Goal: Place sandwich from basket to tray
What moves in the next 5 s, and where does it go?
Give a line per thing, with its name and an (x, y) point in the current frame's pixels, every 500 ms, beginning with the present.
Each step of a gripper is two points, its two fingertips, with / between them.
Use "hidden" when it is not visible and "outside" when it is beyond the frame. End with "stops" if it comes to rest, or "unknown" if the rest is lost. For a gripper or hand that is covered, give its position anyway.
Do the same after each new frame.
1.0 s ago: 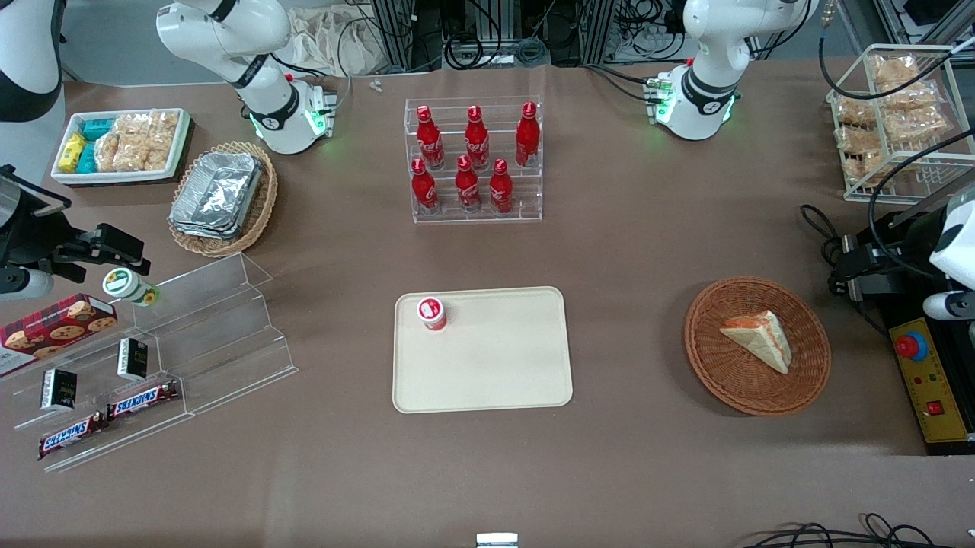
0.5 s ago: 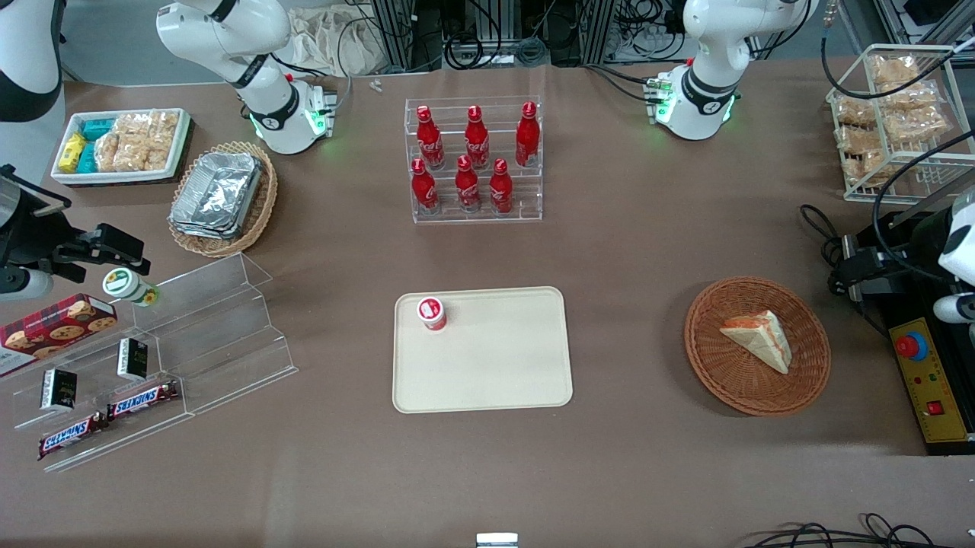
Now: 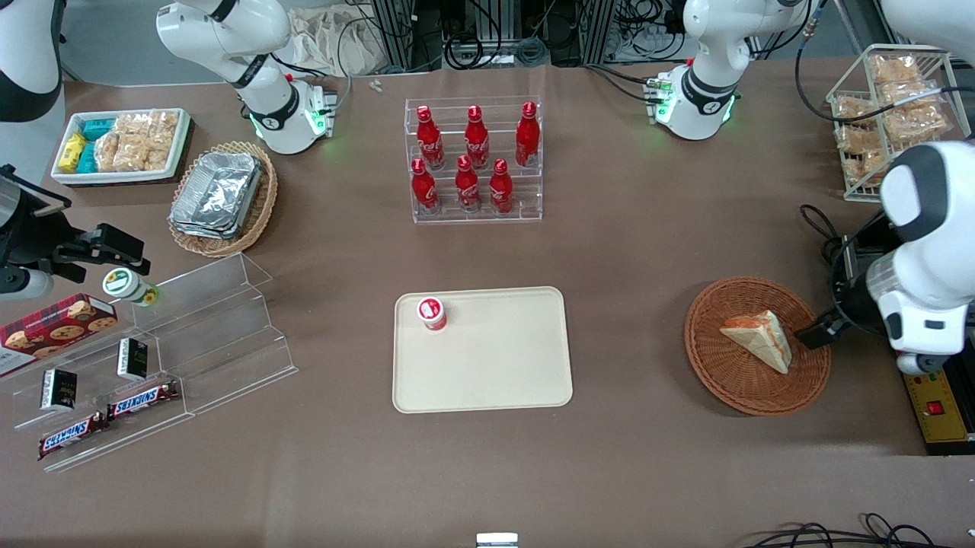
triangular sandwich: (760, 338) (760, 338) (760, 338) (760, 338) (761, 339) (765, 347) (820, 334) (802, 318) hidden hidden hidden
gripper: (803, 340)/(837, 308) (771, 352)/(797, 318) (763, 350)/(788, 317) (753, 346)/(778, 314) (747, 347)/(764, 324) (757, 350)/(765, 337) (818, 332)/(824, 323) (810, 307)/(820, 300) (652, 345)/(663, 343) (574, 343)/(584, 342) (535, 334)/(545, 333)

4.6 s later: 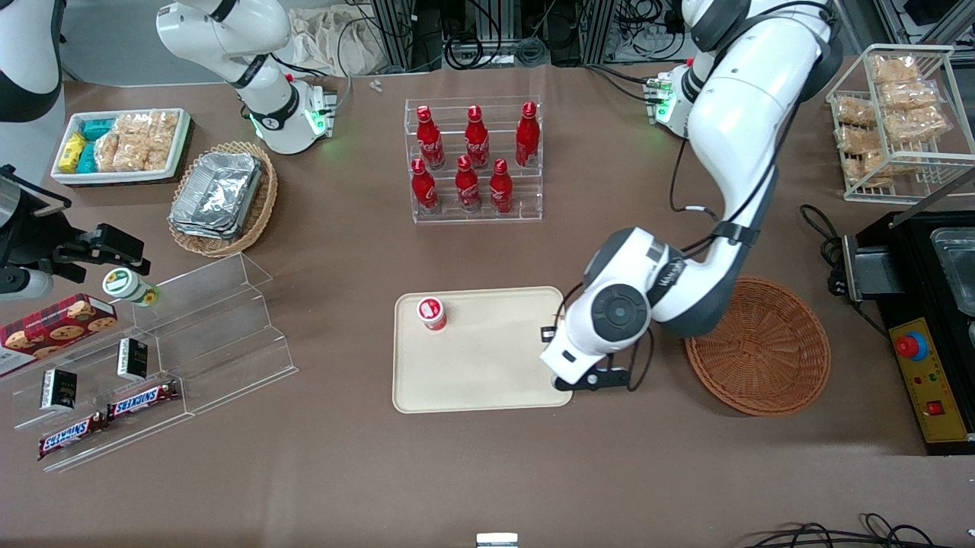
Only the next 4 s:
gripper: (566, 340)/(576, 339) (532, 332)/(541, 331) (530, 333)/(553, 332) (527, 340)/(570, 337) (603, 360)/(649, 342) (721, 330)/(772, 310) (792, 319)/(842, 300) (852, 311)/(903, 290) (864, 288)/(919, 275)

